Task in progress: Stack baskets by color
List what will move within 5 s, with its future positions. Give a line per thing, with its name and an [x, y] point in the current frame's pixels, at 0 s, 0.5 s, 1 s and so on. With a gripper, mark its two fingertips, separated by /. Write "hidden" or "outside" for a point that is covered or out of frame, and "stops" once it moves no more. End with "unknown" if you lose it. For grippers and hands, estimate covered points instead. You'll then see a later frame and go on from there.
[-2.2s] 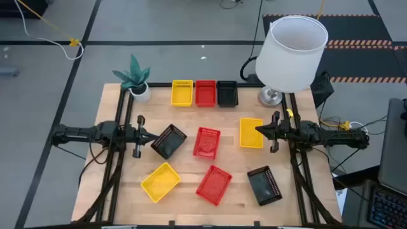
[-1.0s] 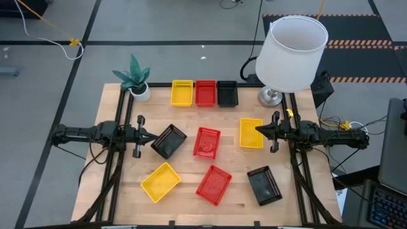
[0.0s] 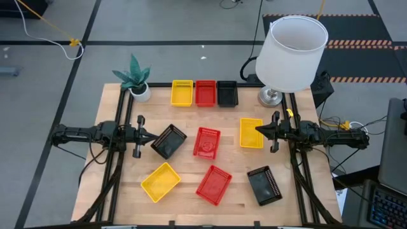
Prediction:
robot's left gripper: [159, 138]/[159, 138] [159, 138]/[159, 138] [159, 138]/[159, 138] [159, 138]/[159, 138] [159, 138]/[159, 138] [159, 138]/[159, 138] [159, 138]/[159, 138] [159, 138]/[159, 138] [159, 138]/[159, 138] [155, 133]/[155, 133] [149, 120]/[149, 120]
robot's right gripper: [254, 130]/[254, 130] [254, 130]/[254, 130] [255, 129]/[255, 129] [261, 123]/[261, 123] [265, 115]/[265, 115] [271, 107]/[271, 107] [272, 104]/[272, 104] [266, 107]/[266, 107] [266, 107]/[266, 107] [262, 108]/[262, 108] [259, 109]/[259, 109]

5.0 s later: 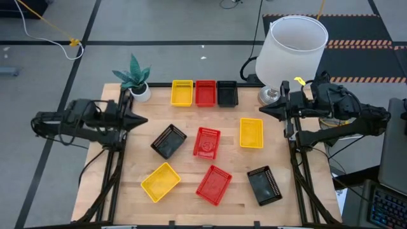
robot's left gripper: [149, 120]/[149, 120] [152, 111]/[152, 111] [166, 117]/[166, 118] [175, 117]/[175, 117] [174, 117]/[174, 117] [173, 121]/[173, 121] stops
robot's right gripper: [259, 109]/[259, 109] [259, 109]/[259, 109] [259, 110]/[259, 110] [259, 116]/[259, 116] [244, 135]/[244, 135] [252, 157]/[252, 157] [263, 167]/[263, 167] [277, 172]/[279, 170] [277, 173]/[283, 170] [273, 175]/[278, 172] [269, 177]/[274, 174]

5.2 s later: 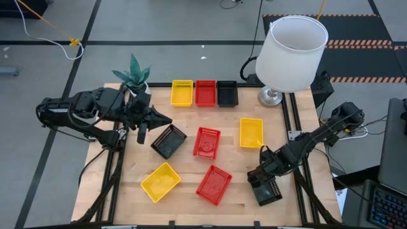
black plastic basket: [265, 186] [264, 186] [261, 185] [254, 183] [243, 169] [229, 148] [225, 119] [221, 94] [220, 84] [216, 87] [214, 99]
robot's left gripper: [173, 121]/[173, 121] [173, 121]/[173, 121] [173, 121]/[173, 121] [177, 122]/[177, 122] [187, 128]/[187, 128] [184, 134]/[184, 134] [184, 135]/[184, 135] [186, 117]/[186, 118] [186, 110]/[186, 110] [186, 110]/[186, 110] [184, 101]/[185, 101]
robot's right gripper: [270, 178]/[275, 175] [271, 182]/[275, 179] [271, 179]/[271, 179] [263, 181]/[263, 181] [255, 165]/[255, 165] [240, 141]/[240, 141] [230, 115]/[230, 115] [231, 91]/[231, 91] [229, 82]/[229, 82] [226, 85]/[226, 85] [224, 98]/[224, 98]

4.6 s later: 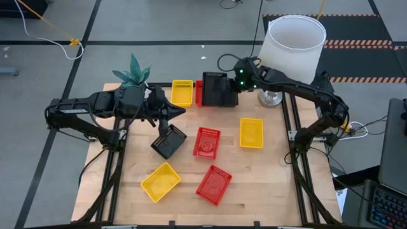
black plastic basket: [214, 89] [214, 102] [213, 102] [213, 103] [213, 104] [213, 105] [212, 105] [210, 104] [211, 106] [213, 105] [214, 102]
robot's left gripper: [186, 110]/[186, 110] [186, 101]/[186, 102] [206, 117]/[205, 127] [206, 110]/[206, 119] [204, 117]/[203, 121] [203, 115]/[202, 124] [204, 118]/[203, 123] [204, 119]/[204, 119] [203, 119]/[203, 120] [205, 117]/[204, 118] [206, 115]/[206, 115]
robot's right gripper: [224, 88]/[224, 88] [223, 99]/[223, 99] [223, 101]/[223, 101] [223, 102]/[223, 102] [223, 103]/[223, 103] [223, 103]/[223, 103] [222, 104]/[222, 104] [220, 102]/[220, 102] [223, 95]/[228, 93] [221, 117]/[223, 108] [216, 119]/[218, 112]

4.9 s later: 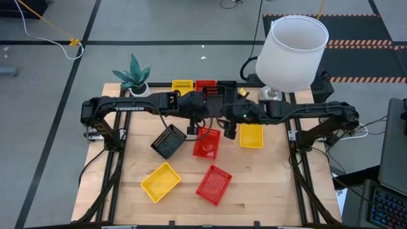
black plastic basket: [214, 102] [215, 101] [218, 100] [219, 96] [221, 93] [223, 89] [226, 89] stops
robot's left gripper: [206, 115]/[206, 115] [208, 113]/[208, 114] [212, 112]/[212, 113] [208, 106]/[210, 115] [184, 106]/[187, 112] [184, 122]/[187, 126] [185, 126]/[188, 131] [187, 125]/[189, 130] [187, 122]/[189, 126] [186, 117]/[189, 122] [185, 114]/[188, 118]
robot's right gripper: [217, 119]/[219, 112] [213, 117]/[214, 113] [216, 114]/[216, 114] [219, 115]/[219, 114] [222, 113]/[222, 112] [224, 102]/[224, 102] [226, 102]/[226, 102] stops

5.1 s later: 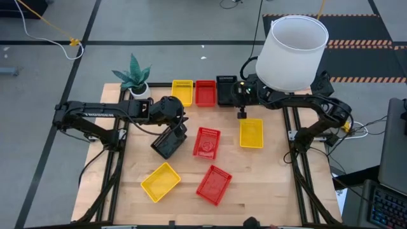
robot's left gripper: [185, 114]/[188, 118] [185, 114]/[188, 118] [186, 114]/[188, 118] [186, 115]/[188, 119] [186, 116]/[189, 120] [187, 120]/[189, 125] [186, 126]/[188, 130] [186, 137]/[188, 142] [182, 157]/[184, 161] [189, 167]/[191, 171] [191, 160]/[194, 164]
robot's right gripper: [228, 101]/[228, 101] [228, 101]/[228, 101] [228, 102]/[228, 100] [229, 102]/[229, 99] [228, 102]/[229, 98] [230, 100]/[232, 95] [235, 115]/[236, 111] [242, 133]/[243, 128] [255, 152]/[255, 146] [258, 157]/[258, 151] [259, 153]/[259, 147]

